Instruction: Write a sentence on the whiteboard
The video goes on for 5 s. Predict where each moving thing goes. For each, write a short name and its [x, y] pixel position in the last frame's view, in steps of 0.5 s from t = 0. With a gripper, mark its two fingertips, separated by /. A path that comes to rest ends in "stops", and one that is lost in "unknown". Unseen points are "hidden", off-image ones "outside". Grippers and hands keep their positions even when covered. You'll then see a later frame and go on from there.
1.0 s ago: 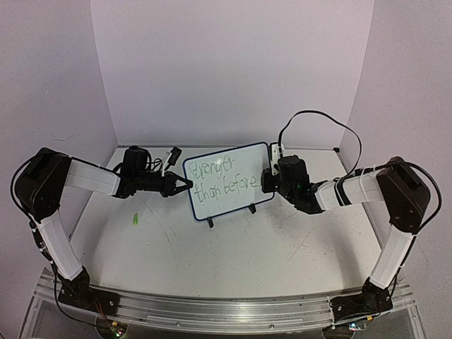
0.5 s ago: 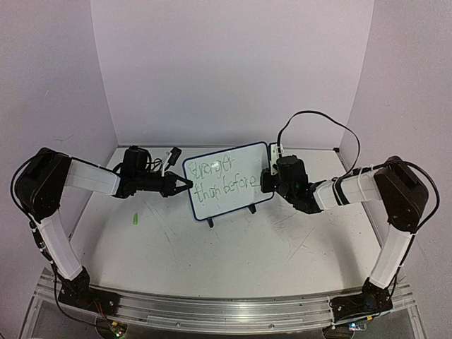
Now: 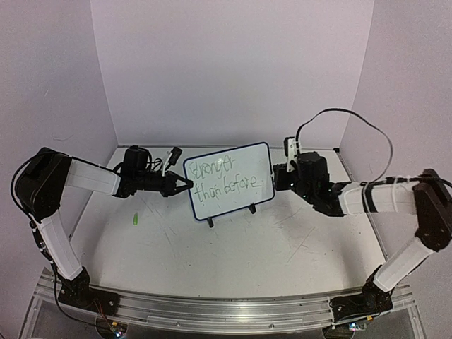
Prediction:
white marker pen: [280, 173] [299, 165] [308, 161] [304, 164] [300, 168] [298, 169] [261, 177] [224, 207] [220, 208] [216, 207] [213, 207]
green marker cap: [135, 219] [135, 219] [135, 219] [135, 219] [135, 219] [137, 219] [176, 227] [201, 230] stops
left gripper: [193, 182]/[193, 186] [191, 182]/[191, 185] [180, 184]/[180, 188] [154, 192]/[155, 197] [141, 217]/[135, 220] [140, 219]/[135, 220] [178, 227]/[177, 231] [203, 229]/[203, 234] stops
right gripper: [274, 170]/[275, 174] [293, 161]/[294, 165] [303, 157]/[304, 161] [298, 160]/[299, 164] [294, 164]/[296, 168] [291, 166]/[293, 169] [254, 173]/[255, 176] [216, 203]/[217, 206] [211, 205]/[211, 208] [208, 203]/[208, 207] [205, 203]/[206, 206]

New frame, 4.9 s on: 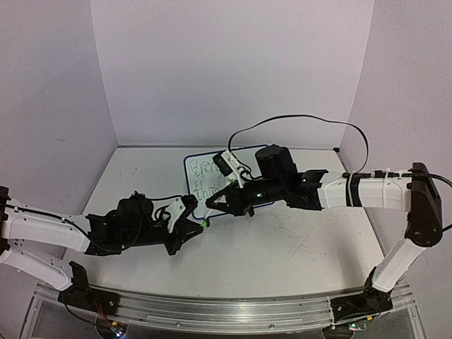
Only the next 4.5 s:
white marker pen: [213, 207] [212, 208] [210, 211] [202, 216] [202, 217] [205, 211] [230, 210] [278, 230] [278, 242] [273, 239]
green marker cap: [202, 227] [200, 226] [198, 227] [189, 231] [190, 230] [194, 225] [219, 225] [264, 242] [263, 252] [260, 249]
left gripper: [203, 227]/[203, 231] [201, 225]/[201, 230] [199, 227]/[199, 232] [190, 231]/[191, 234] [191, 230]/[192, 234] [195, 225]/[196, 229] [219, 224]/[220, 228] [264, 241]/[266, 245] [266, 249]/[268, 254] [222, 117]/[209, 139]
right gripper: [206, 202]/[206, 206] [204, 205]/[205, 208] [199, 211]/[200, 215] [190, 217]/[191, 220] [189, 218]/[190, 221] [200, 207]/[210, 215] [242, 176]/[262, 194] [309, 144]/[317, 169] [320, 139]/[330, 167] [348, 107]/[357, 139]

